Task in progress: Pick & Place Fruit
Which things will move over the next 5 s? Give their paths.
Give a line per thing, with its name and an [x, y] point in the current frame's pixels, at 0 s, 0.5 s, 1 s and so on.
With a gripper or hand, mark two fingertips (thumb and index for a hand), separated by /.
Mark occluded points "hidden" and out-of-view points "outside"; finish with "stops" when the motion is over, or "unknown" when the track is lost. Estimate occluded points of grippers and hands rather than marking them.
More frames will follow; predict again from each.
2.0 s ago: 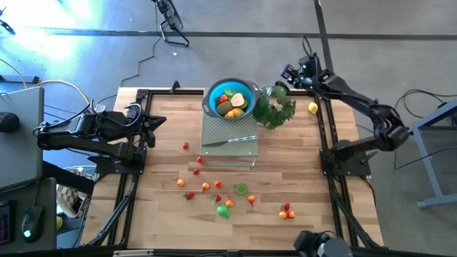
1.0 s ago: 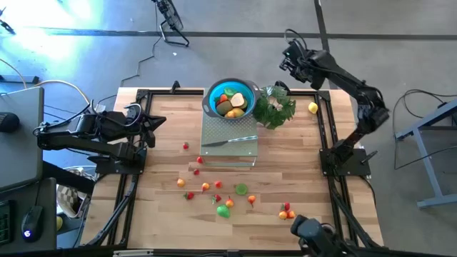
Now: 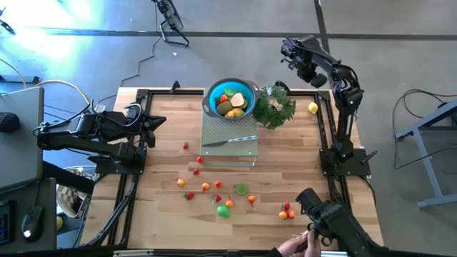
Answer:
yellow lemon: [313, 108] [313, 108] [313, 108] [313, 108] [313, 108] [313, 110] [313, 122] [311, 142] [315, 157] [313, 152] [310, 146]
hand on the left: [303, 246]/[308, 232] [296, 247]/[303, 230] [295, 247]/[303, 230] [297, 247]/[306, 230] [300, 246]/[308, 229] [300, 247]/[310, 230] [294, 250]/[306, 236] [292, 253]/[305, 240] [299, 254]/[311, 242] [308, 255]/[318, 246] outside
hand on the right: [311, 232]/[317, 237] [306, 235]/[311, 239] [305, 235]/[311, 239] [309, 234]/[314, 239] [312, 234]/[317, 238] [312, 236]/[317, 240] [307, 240]/[312, 245] [307, 244]/[312, 248] [313, 247]/[318, 251] [318, 254]/[323, 256] outside
robot's right gripper: [311, 83]/[311, 83] [308, 86]/[308, 86] [312, 100]/[312, 100] [314, 102]/[314, 102] [316, 99]/[316, 99] [316, 102]/[316, 102] [309, 112]/[309, 112] [309, 114]/[309, 114] [313, 107]/[313, 107] [317, 103]/[317, 103] [313, 103]/[313, 103]

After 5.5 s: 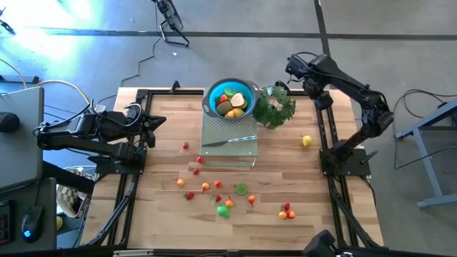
yellow lemon: [307, 141] [300, 141] [293, 141] [287, 139] [284, 140] [285, 141] [287, 141] hidden hidden hidden hidden
robot's right gripper: [315, 94]/[315, 94] [319, 93]/[319, 93] [321, 99]/[321, 99] [312, 102]/[312, 102] [295, 115]/[295, 115] [290, 130]/[290, 130] [287, 133]/[287, 133] [291, 137]/[291, 137] [295, 141]/[295, 141] [306, 140]/[307, 140] [300, 134]/[310, 133]

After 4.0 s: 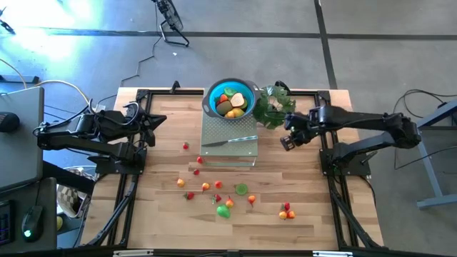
green leafy plant: [274, 107] [274, 104] [274, 101] [274, 99] stops
robot's right gripper: [295, 141]/[295, 141] [306, 140]/[307, 140] [300, 134]/[310, 133] [301, 134]/[312, 132] [306, 138]/[317, 138] [314, 137]/[318, 137] [318, 131]/[318, 131] [319, 134]/[319, 134] [325, 134]/[325, 134] [326, 132]/[327, 132] [316, 132]/[326, 130]

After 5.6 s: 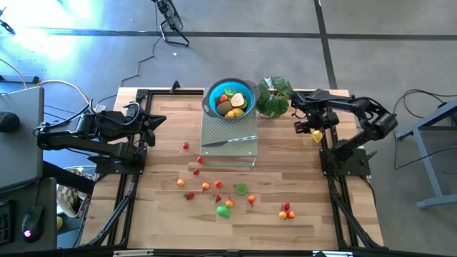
yellow lemon: [317, 136] [317, 138] [318, 142] [318, 143] [318, 143] [316, 143] [312, 143] stops
robot's right gripper: [313, 134]/[322, 132] [315, 138]/[324, 136] [314, 142]/[323, 140] [313, 145]/[324, 143] [312, 144]/[323, 142] [311, 145]/[321, 144] [307, 146]/[318, 144] stops

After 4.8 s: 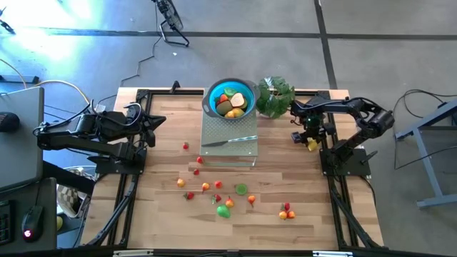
yellow lemon: [312, 145] [313, 145] [314, 145] [316, 146] [311, 143] [307, 140] [300, 139] [283, 124] [277, 110] [270, 105] [263, 102]
robot's left gripper: [166, 118]/[166, 118] [167, 119]/[167, 119] [167, 119]/[167, 119] [167, 119]/[167, 119] [166, 118]/[167, 118] [166, 118]/[167, 118] [166, 118]/[167, 118] [167, 118]/[167, 118] [166, 109]/[166, 109] [165, 106]/[165, 106] [164, 107]/[169, 110]
robot's right gripper: [308, 147]/[317, 144] [309, 147]/[317, 145] [312, 149]/[319, 146] [312, 148]/[320, 145] [307, 143]/[315, 141] [303, 141]/[311, 140] [293, 139]/[299, 139] [277, 124]/[279, 124] [272, 105]/[272, 103] [266, 102]/[266, 99] [259, 100]/[259, 97]

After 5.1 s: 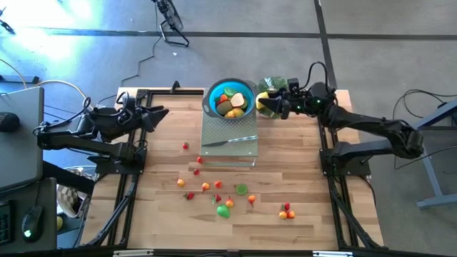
yellow lemon: [262, 101] [249, 94] [235, 91] [226, 90] [222, 91] [227, 100] [232, 102] [234, 102] stops
robot's left gripper: [164, 107]/[169, 110] [163, 101]/[168, 103] [162, 101]/[167, 105] [160, 100]/[164, 105] [158, 99]/[163, 104] [158, 99]/[163, 104] [158, 99]/[163, 104] [158, 99]/[163, 104] [160, 101]/[164, 107] [164, 111]/[170, 115] [169, 126]/[177, 129]
robot's right gripper: [258, 99]/[258, 95] [244, 95]/[245, 89] [229, 92]/[232, 87] [221, 90]/[224, 85] [216, 91]/[220, 85] [220, 106]/[225, 99] [227, 105]/[232, 97] [227, 106]/[235, 95] [244, 98]/[247, 90] [265, 110]/[267, 106] [272, 113]/[273, 112]

